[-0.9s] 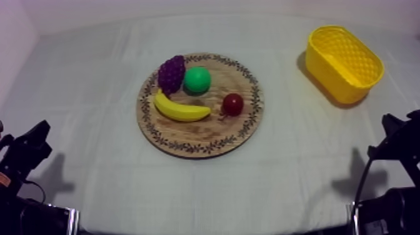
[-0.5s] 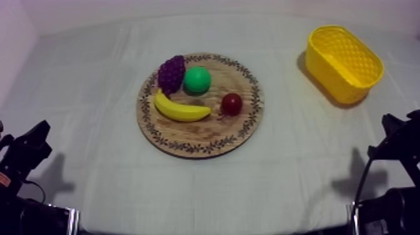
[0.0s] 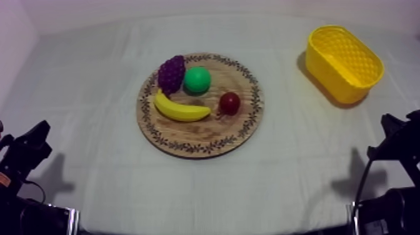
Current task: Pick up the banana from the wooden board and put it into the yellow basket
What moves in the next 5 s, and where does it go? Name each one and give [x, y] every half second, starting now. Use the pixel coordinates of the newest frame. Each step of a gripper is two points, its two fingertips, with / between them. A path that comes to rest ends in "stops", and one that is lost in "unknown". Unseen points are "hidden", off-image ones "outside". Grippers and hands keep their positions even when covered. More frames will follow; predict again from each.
robot's right gripper: [385, 118]/[385, 118] [386, 108]/[387, 108] [404, 46]/[405, 46] outside outside [241, 29]/[242, 29] [216, 63]/[222, 43] [200, 103]/[207, 61] [183, 124]/[189, 85] [175, 128]/[183, 92] [178, 127]/[183, 100]

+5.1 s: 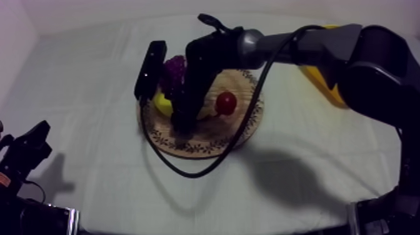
yellow banana: [181, 110] [180, 110] [206, 54] [298, 7] [335, 24] [345, 46] [343, 66] [343, 70] stops
robot's right gripper: [179, 128]/[183, 104] [184, 122]/[185, 109] [212, 72]/[217, 59] [287, 14]/[295, 7] [325, 30]/[334, 27] [334, 44]/[344, 41] [334, 48]/[355, 43] [337, 41]/[356, 34] [340, 63]/[351, 57] [362, 80]/[363, 80] [377, 103]/[378, 103]

